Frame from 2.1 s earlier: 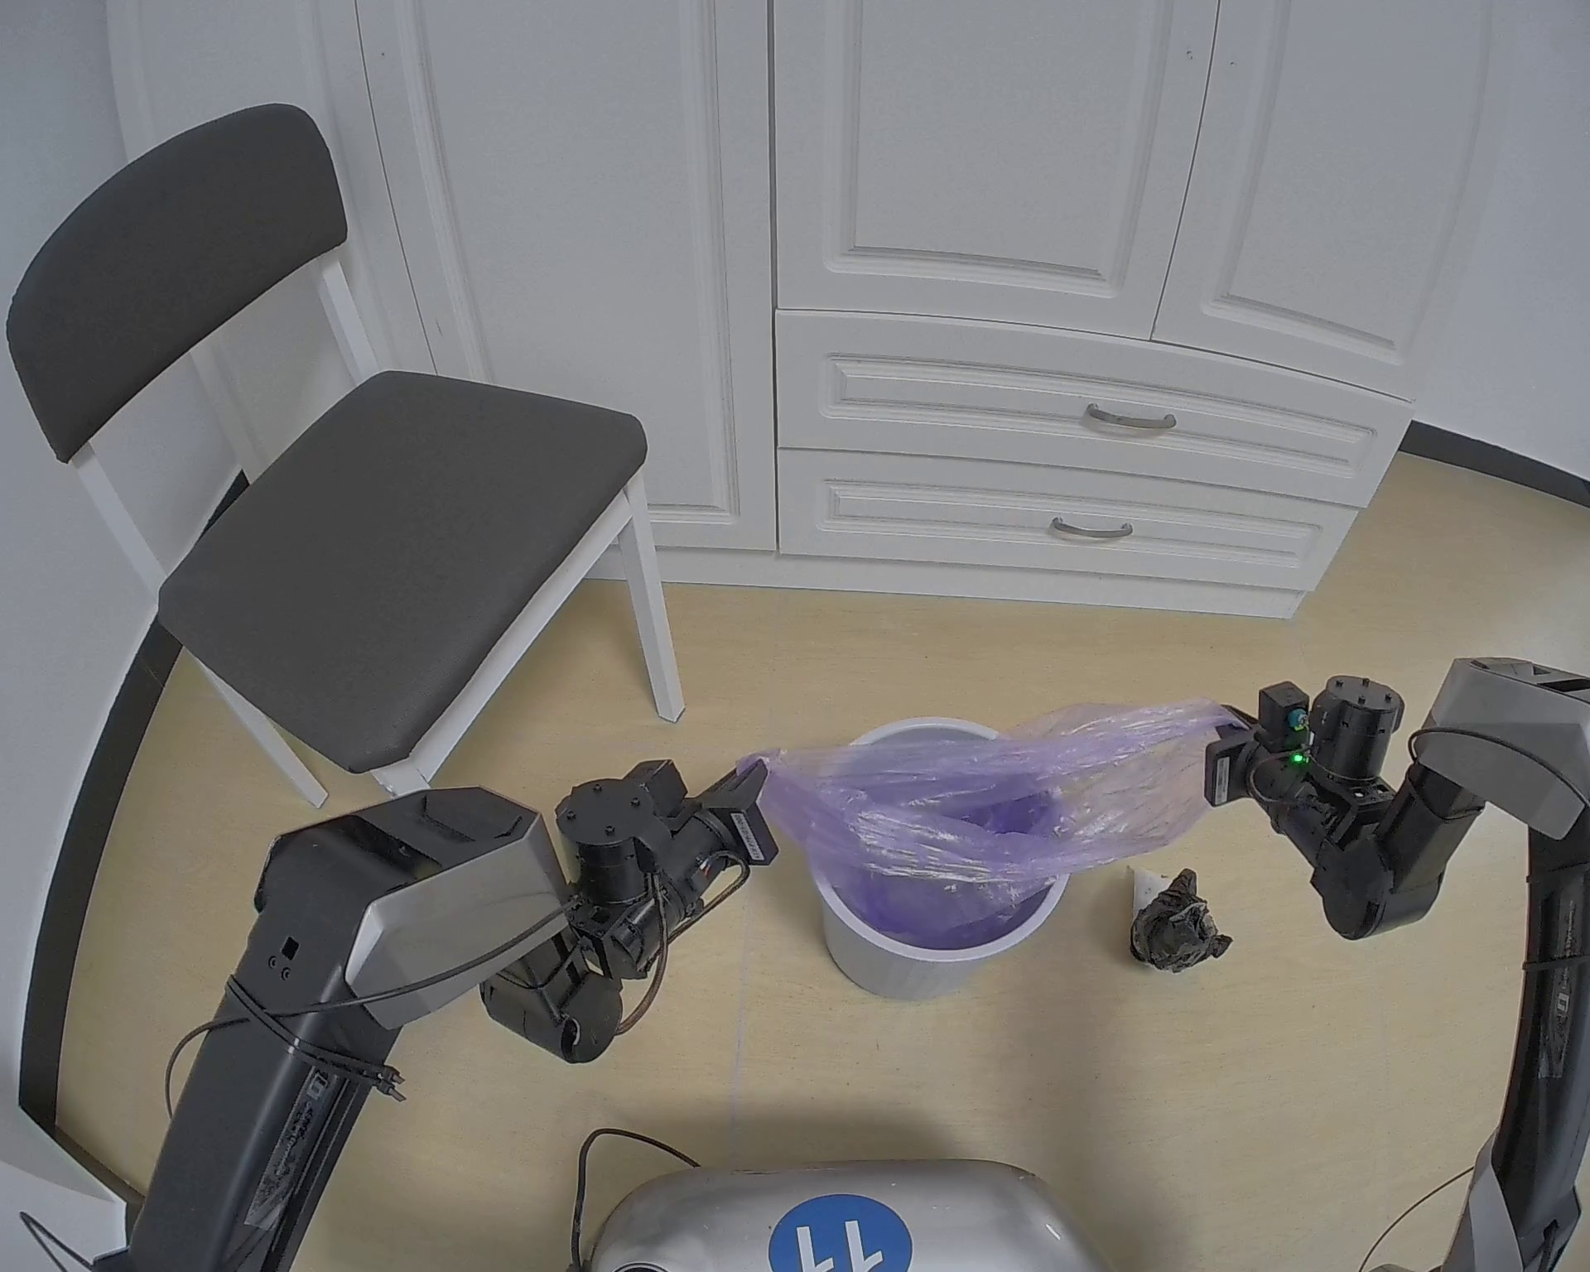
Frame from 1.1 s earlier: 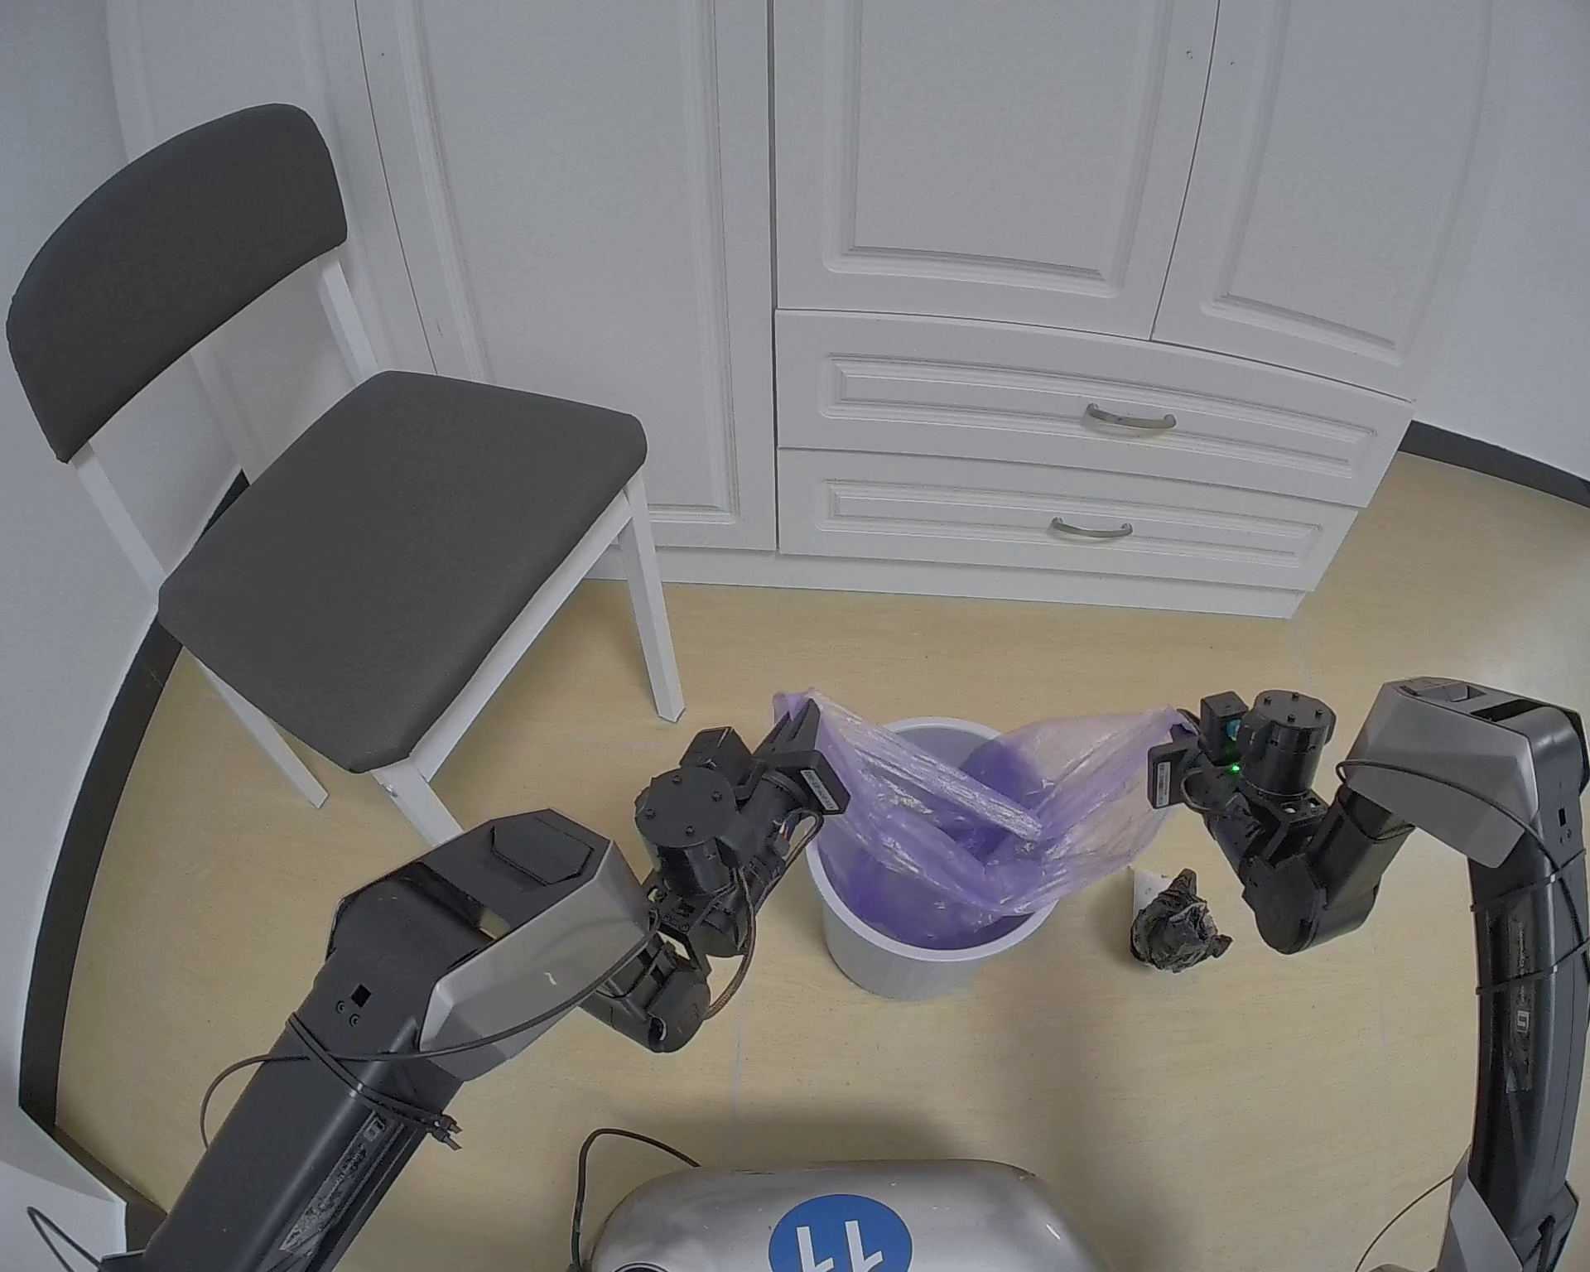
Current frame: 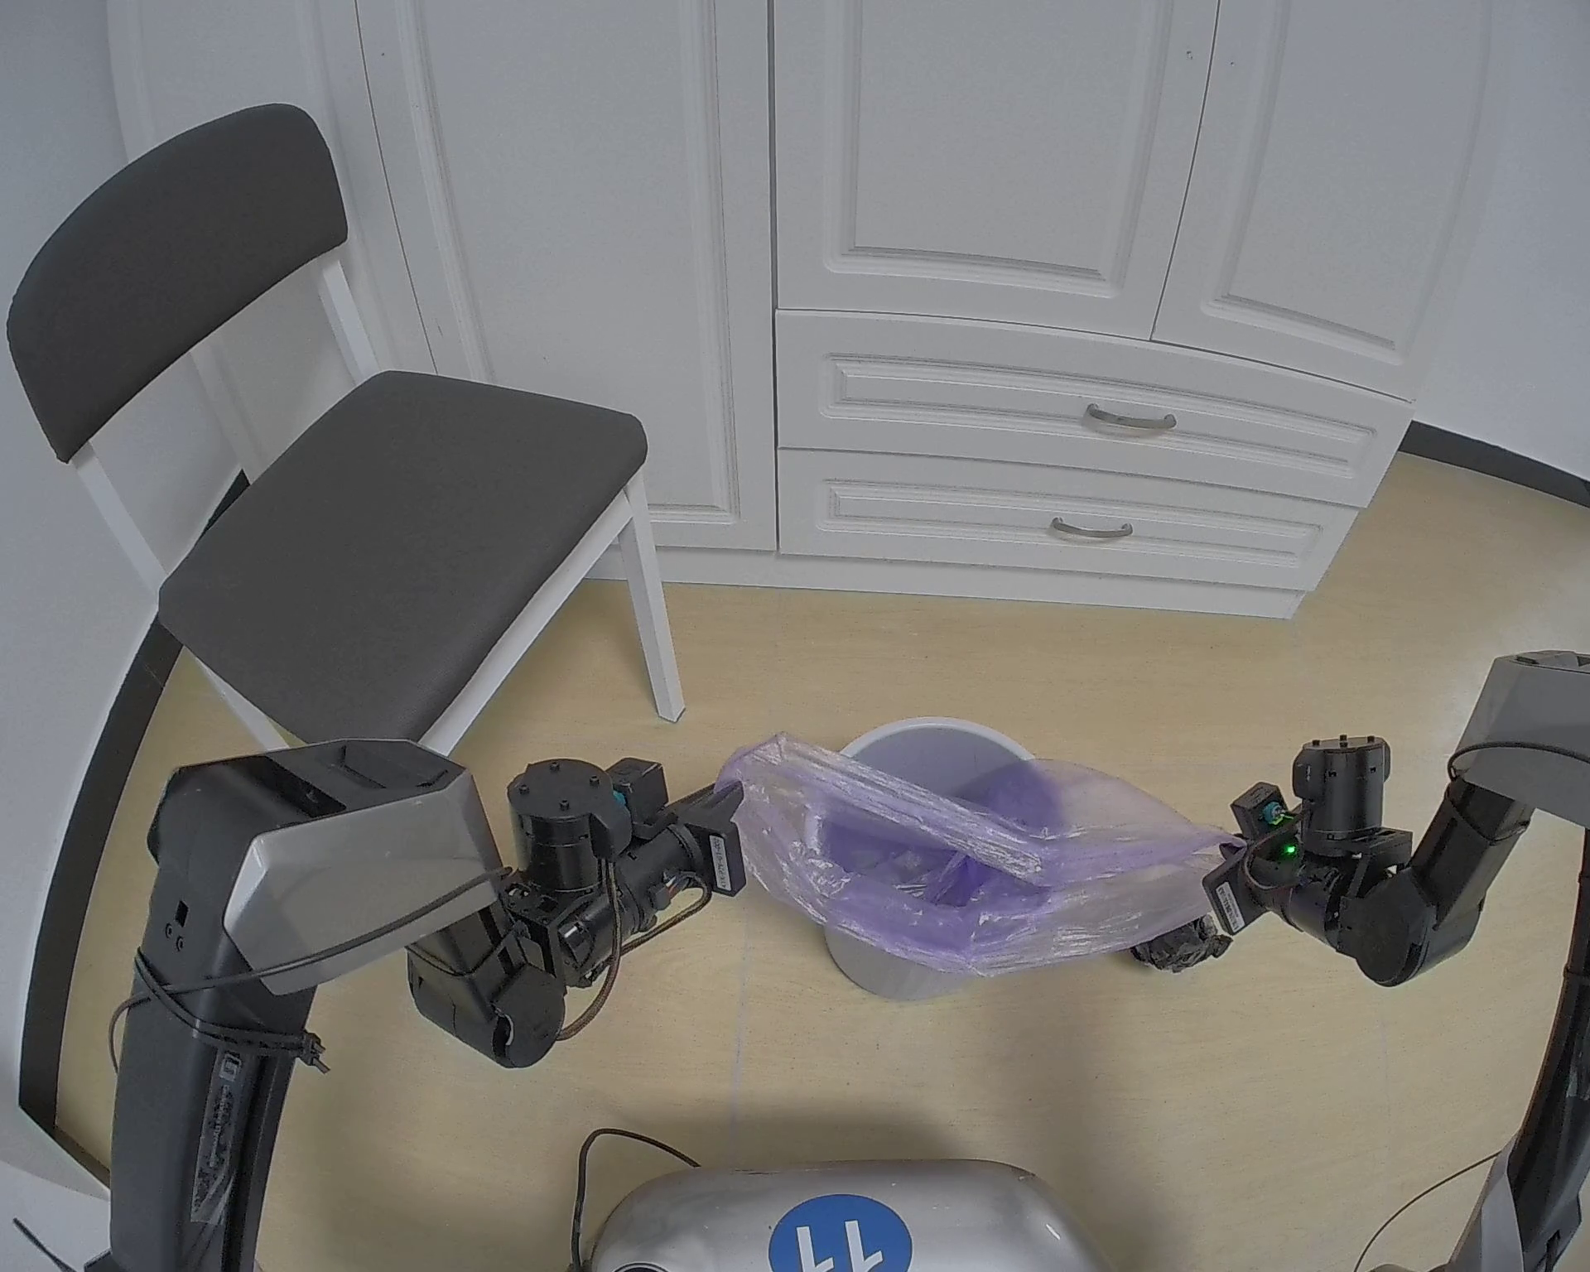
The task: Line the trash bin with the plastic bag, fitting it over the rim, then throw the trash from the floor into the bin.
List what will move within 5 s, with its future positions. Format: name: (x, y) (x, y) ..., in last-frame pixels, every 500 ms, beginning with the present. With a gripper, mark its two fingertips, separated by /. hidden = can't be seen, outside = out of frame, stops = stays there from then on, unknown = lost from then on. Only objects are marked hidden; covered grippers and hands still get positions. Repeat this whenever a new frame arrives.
purple plastic bag: (969, 865) (969, 867) (974, 894) (944, 865) (951, 847) (961, 815) (974, 815) (984, 850) (971, 882) (949, 887) (947, 892)
robot's left gripper: (732, 785)/(737, 786) (707, 805)/(713, 807) (728, 872)/(734, 874) (722, 806)/(728, 806) (699, 788)/(705, 788) (674, 738)/(681, 738) (665, 733)/(671, 733) (679, 790)/(685, 791) (694, 856)/(700, 858) (710, 876)/(715, 878) (693, 867)/(699, 869)
robot's right gripper: (1229, 846)/(1233, 843) (1248, 844)/(1253, 840) (1220, 878)/(1225, 875) (1165, 824)/(1170, 822) (1196, 806)/(1201, 803) (1241, 767)/(1245, 764) (1277, 775)/(1281, 772) (1271, 821)/(1275, 818) (1231, 887)/(1235, 883) (1185, 887)/(1189, 883) (1195, 904)/(1201, 899)

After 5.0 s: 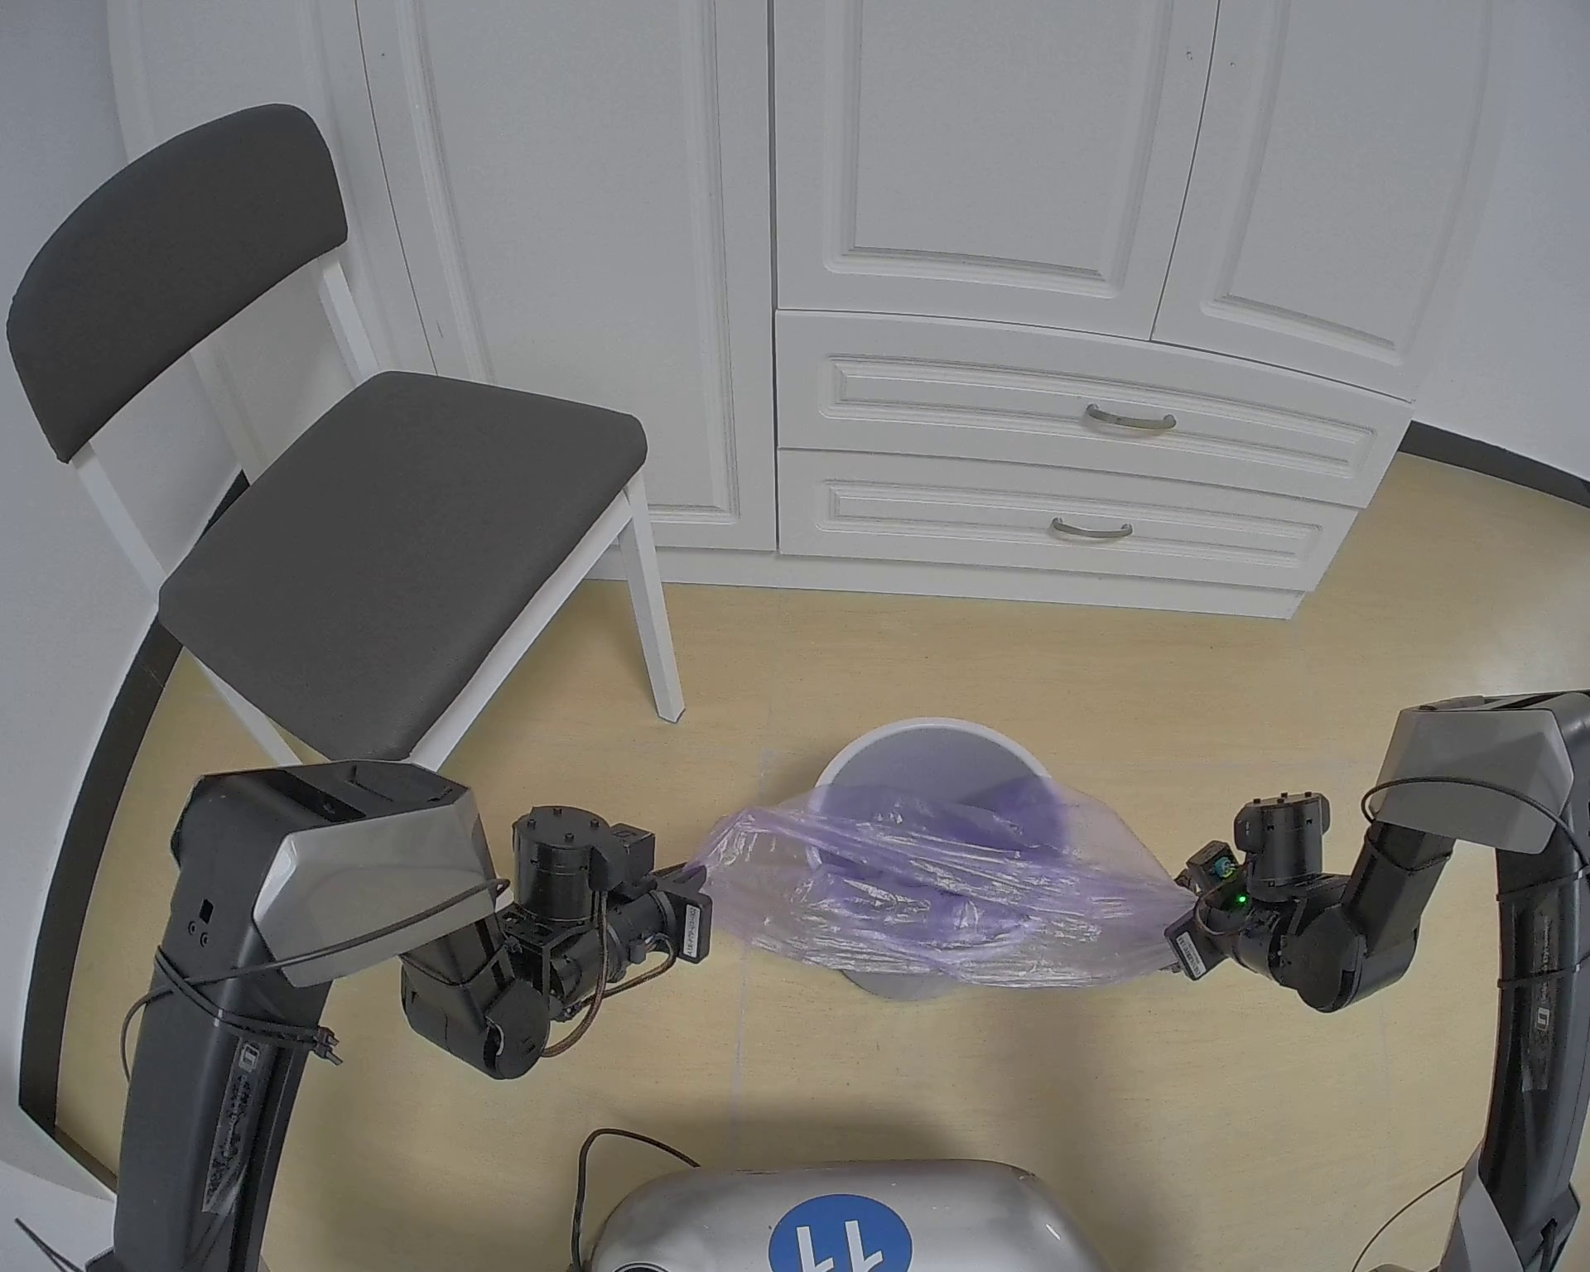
purple plastic bag: (947, 892) (958, 888) (998, 883) (967, 874) (958, 872) (944, 861) (929, 848) (918, 838) stops
robot's left gripper: (693, 867)/(699, 869) (700, 862)/(706, 864) (677, 880)/(683, 882) (670, 867)/(675, 869) (688, 830)/(693, 832) (689, 797)/(695, 798) (683, 785)/(689, 787) (684, 782)/(690, 783) (686, 780)/(692, 781) (684, 776)/(690, 777) (700, 762)/(707, 763)
robot's right gripper: (1195, 904)/(1201, 899) (1159, 902)/(1222, 844) (1261, 882)/(1281, 859) (1282, 845)/(1306, 819) (1158, 778)/(1241, 731) (997, 873)/(1084, 776) (989, 963)/(1064, 865) (1012, 812)/(1103, 741) (1011, 863)/(1096, 783) (992, 928)/(1071, 837) (987, 823)/(1087, 739)

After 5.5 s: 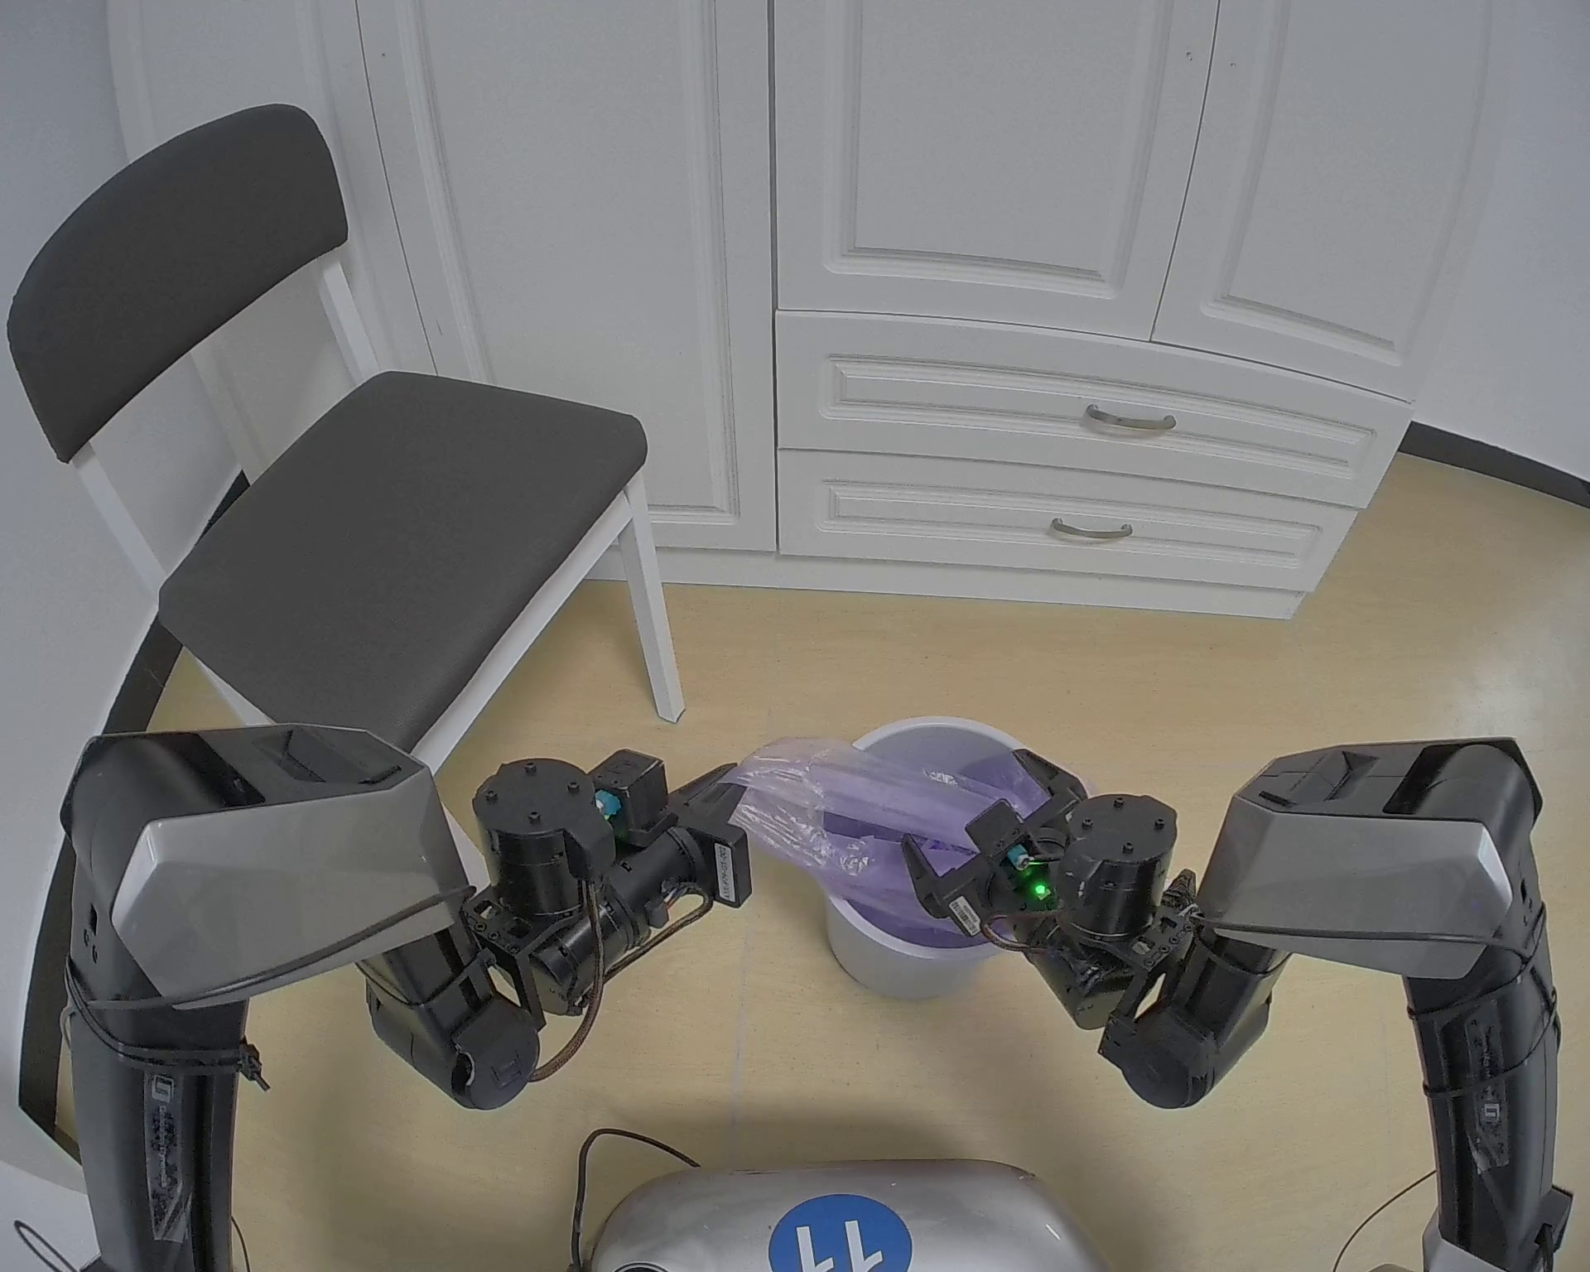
robot's left gripper: (731, 771)/(738, 772) (735, 793)/(741, 795) (756, 795)/(763, 798) (802, 817)/(810, 819) (748, 851)/(754, 853) (737, 853)/(744, 855) (732, 848)/(750, 853) (689, 843)/(804, 877) (633, 858)/(738, 897) (609, 857)/(713, 893) (608, 831)/(714, 872)
robot's right gripper: (916, 836)/(1020, 757) (951, 807)/(1050, 744) (997, 768)/(1097, 711) (1007, 772)/(1106, 716) (992, 811)/(1087, 749) (954, 823)/(1050, 765) (958, 802)/(1054, 747) (990, 768)/(1013, 757) (1003, 742)/(1008, 739) (965, 667)/(970, 664) (952, 700)/(956, 697)

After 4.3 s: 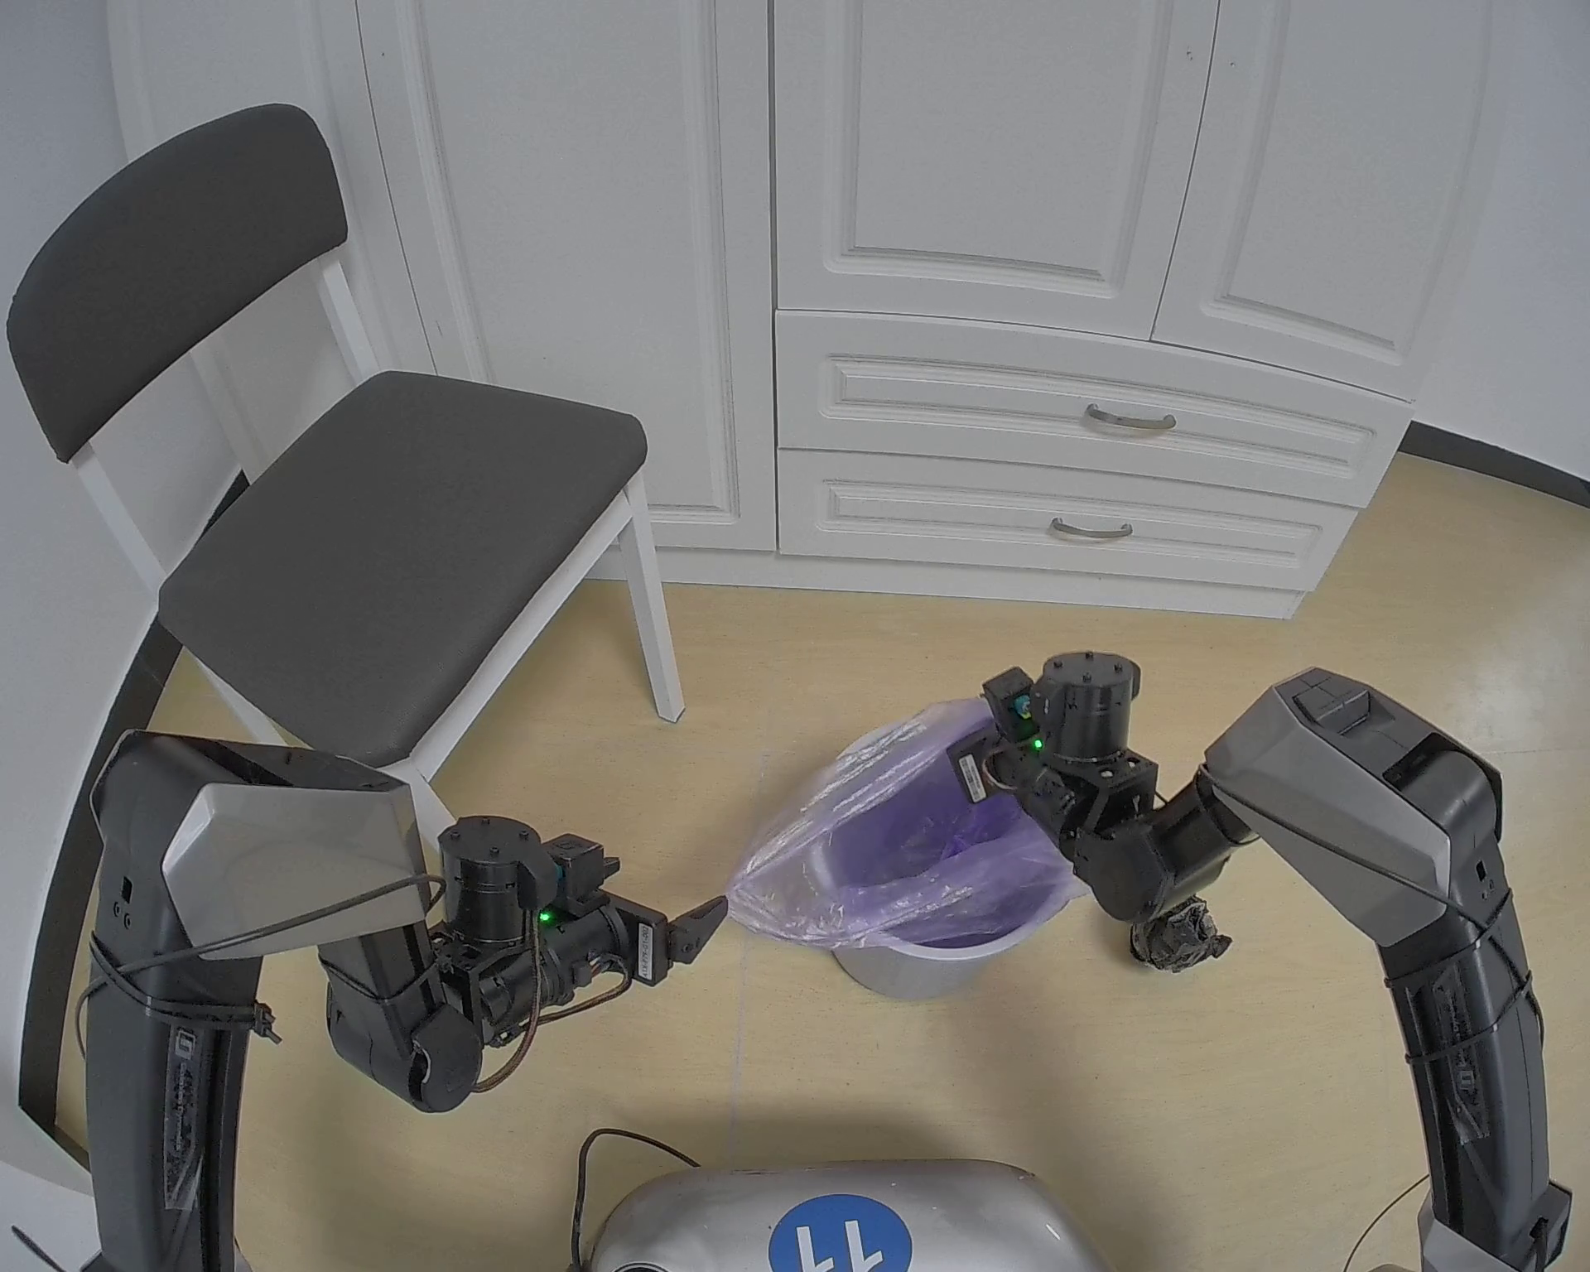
purple plastic bag: (917, 835) (917, 817) (915, 826) (913, 837) (914, 835) (923, 830) (926, 808) (920, 798) stops
robot's left gripper: (615, 862)/(718, 898) (605, 841)/(710, 878) (619, 812)/(729, 862) (693, 793)/(807, 841) (793, 727)/(908, 774) (763, 746)/(870, 789) (696, 683)/(803, 712) (662, 684)/(767, 704) (668, 674)/(774, 684) (689, 663)/(796, 668) (715, 666)/(823, 668)
robot's right gripper: (982, 704)/(987, 701) (953, 680)/(958, 677) (935, 685)/(970, 661) (899, 714)/(992, 664) (910, 710)/(1012, 679) (973, 708)/(1073, 685) (996, 721)/(1094, 694) (1006, 742)/(1100, 709) (1028, 747)/(1117, 718) (994, 765)/(1087, 732) (954, 765)/(1049, 730)

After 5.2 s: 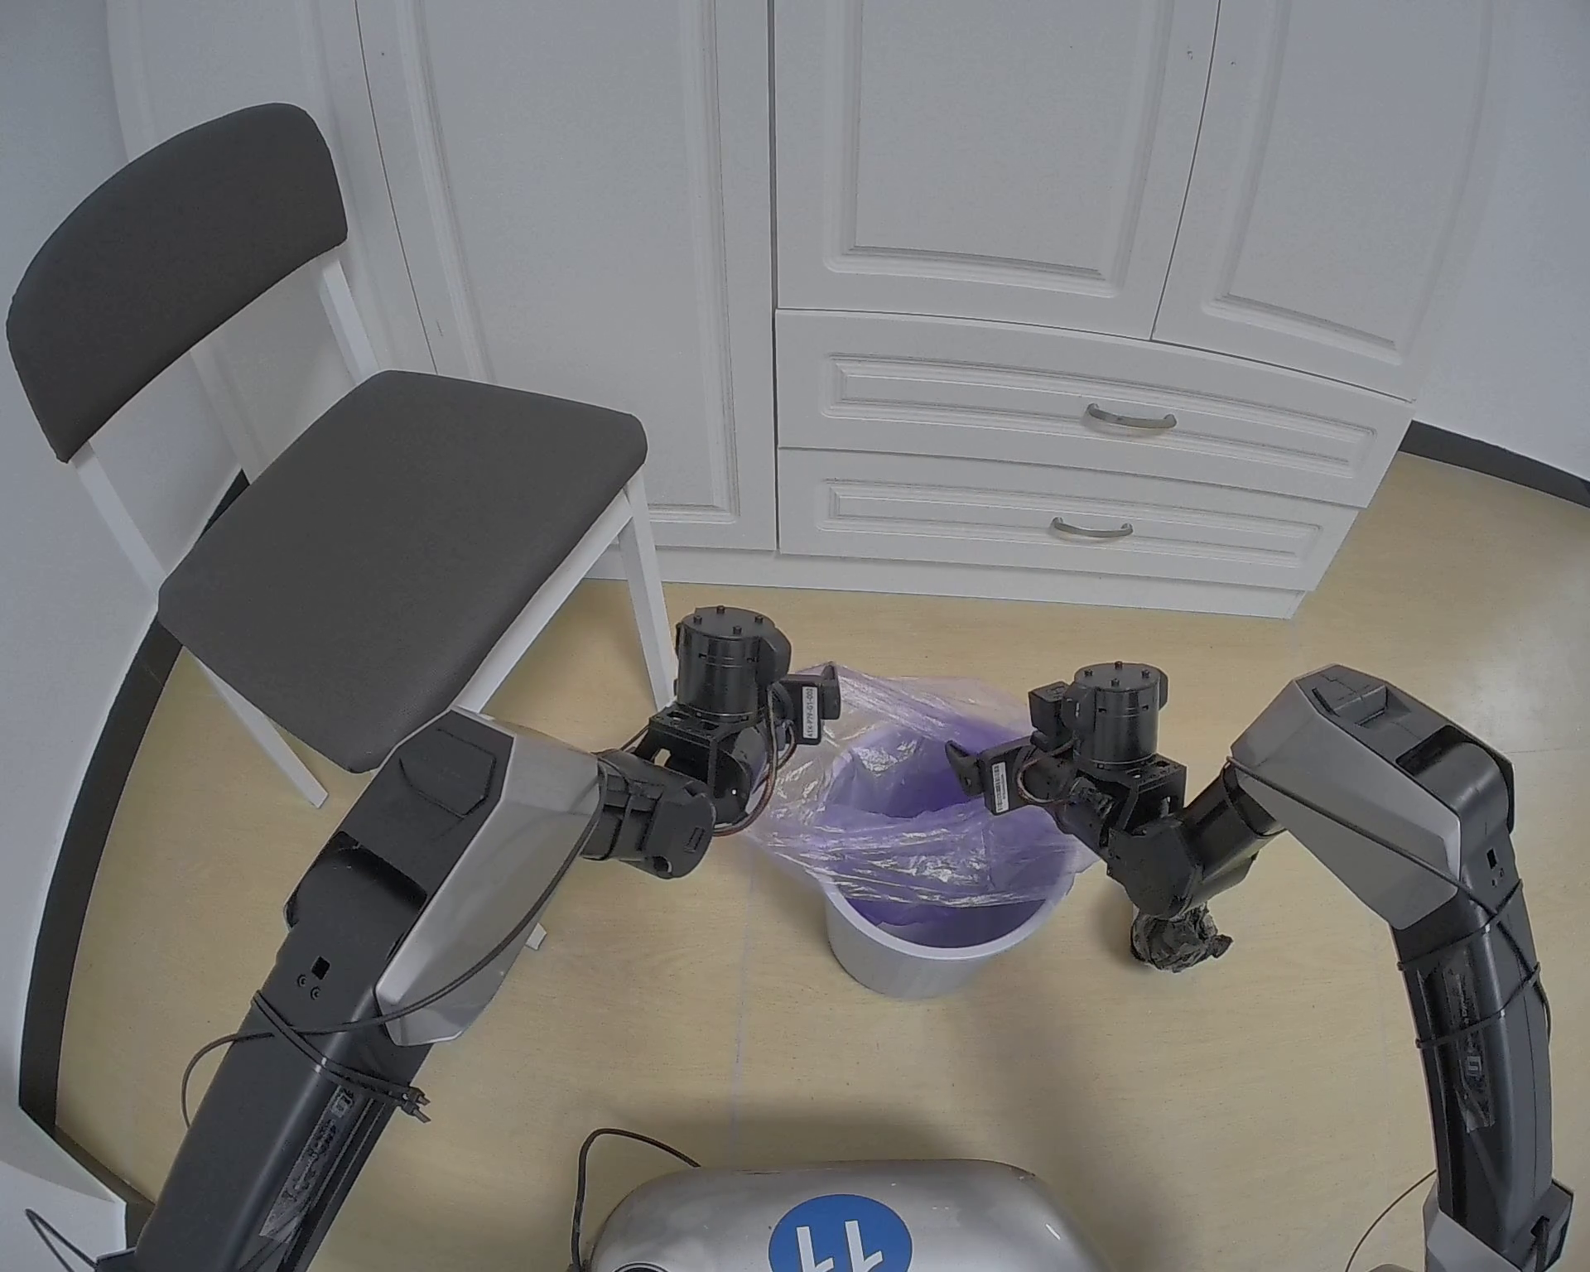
purple plastic bag: (922, 798) (922, 798) (947, 778) (922, 790) (939, 794) (941, 817) (936, 844) (932, 872) stops
robot's left gripper: (717, 666)/(825, 669) (721, 662)/(830, 665) (717, 670)/(825, 673) (703, 690)/(810, 695) (702, 719)/(820, 732) (694, 684)/(834, 701) (701, 701)/(838, 720) (703, 746)/(836, 771) (654, 801)/(786, 831) stops
robot's right gripper: (959, 746)/(1055, 715) (975, 760)/(1067, 731) (1025, 683)/(1117, 667) (981, 687)/(1072, 680) (1018, 686)/(1114, 675) (1060, 703)/(1157, 686) (1034, 788)/(1126, 746) (977, 902)/(1048, 826) (990, 904)/(1046, 819) (975, 949)/(1025, 858) (984, 960)/(1032, 867)

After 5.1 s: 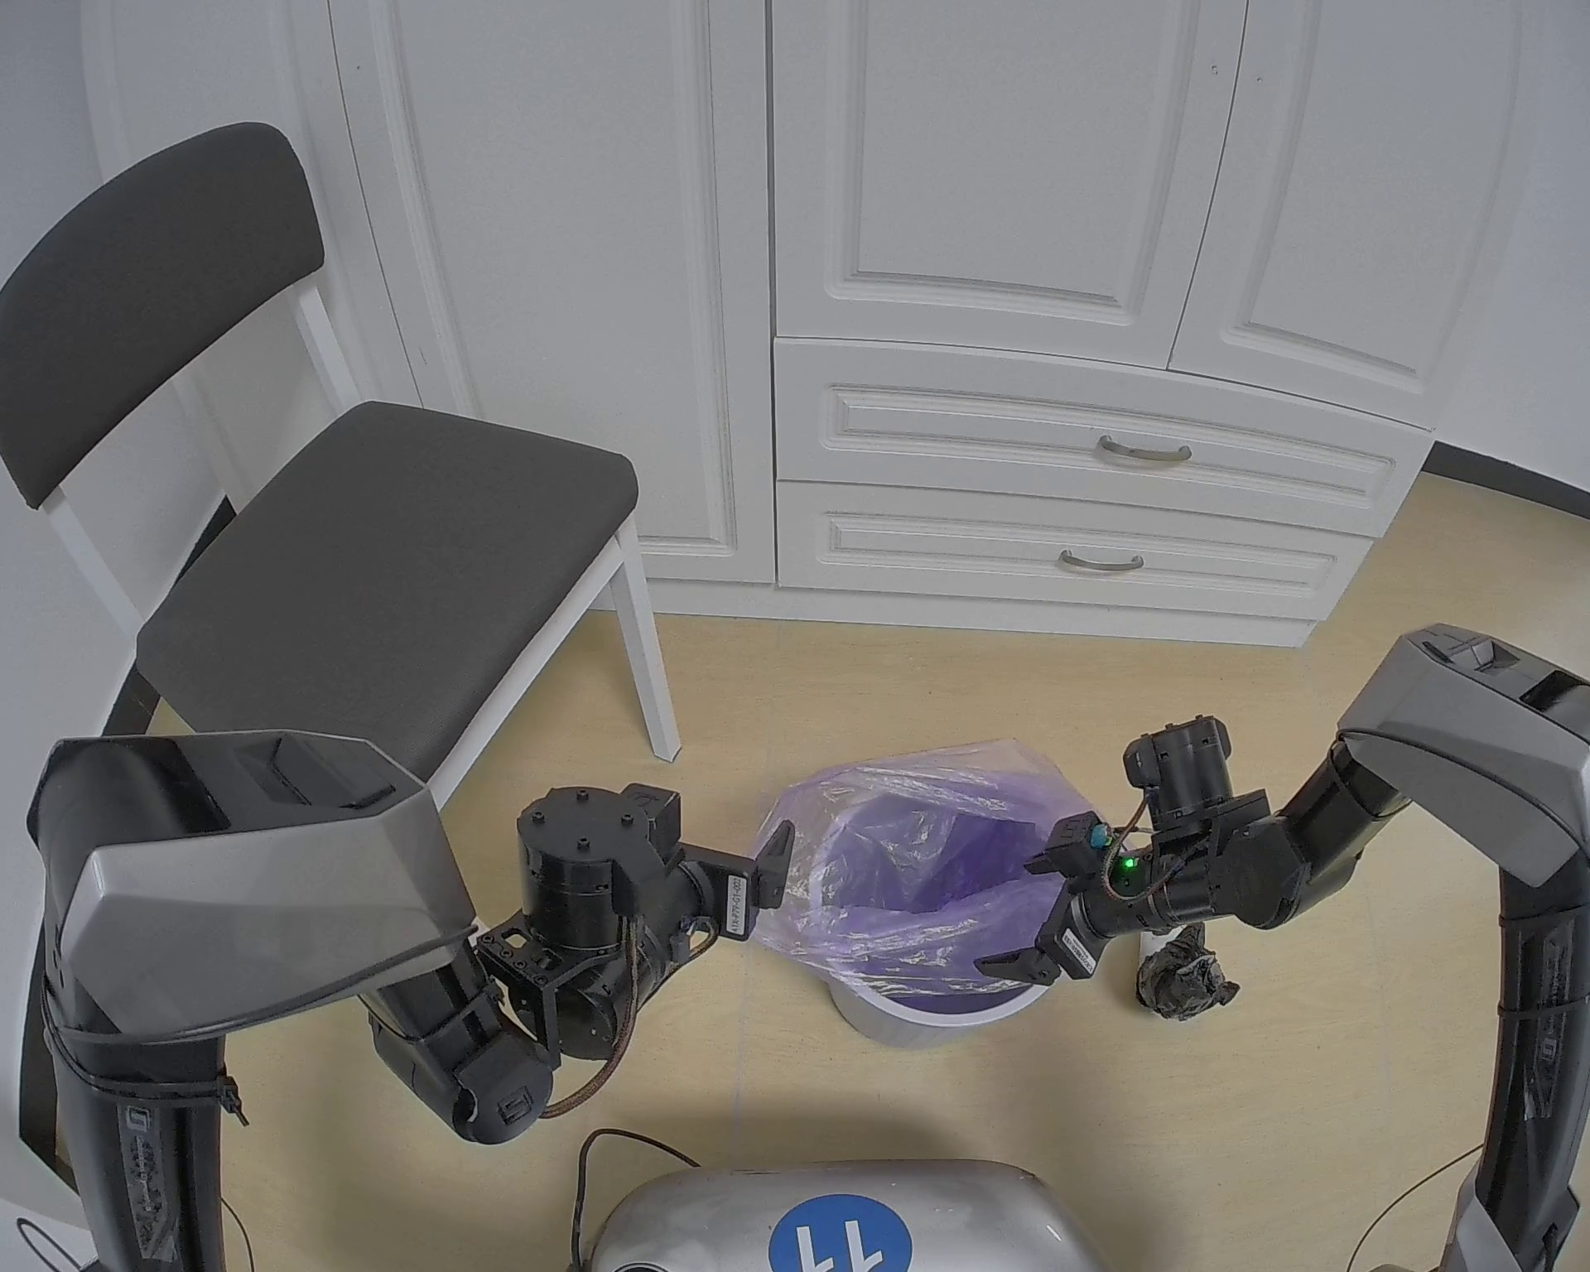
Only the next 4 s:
purple plastic bag: (934, 872) (932, 879) (932, 897) (930, 909) (922, 913) (927, 914) (930, 915) (945, 916) (947, 913)
robot's left gripper: (649, 796)/(781, 824) (646, 794)/(779, 824) (646, 780)/(781, 808) (652, 812)/(784, 842) (660, 823)/(790, 854) (658, 833)/(782, 866) (643, 861)/(754, 897) (676, 839)/(778, 872) (657, 828)/(765, 859)
robot's right gripper: (984, 962)/(1031, 870) (1004, 940)/(1017, 914) (1010, 980)/(1012, 975) (985, 1056)/(987, 1050) (968, 1097)/(979, 1061) (979, 1115)/(1033, 996) (1011, 940)/(1104, 844) (1029, 885)/(1120, 810) (1045, 863)/(1133, 807)

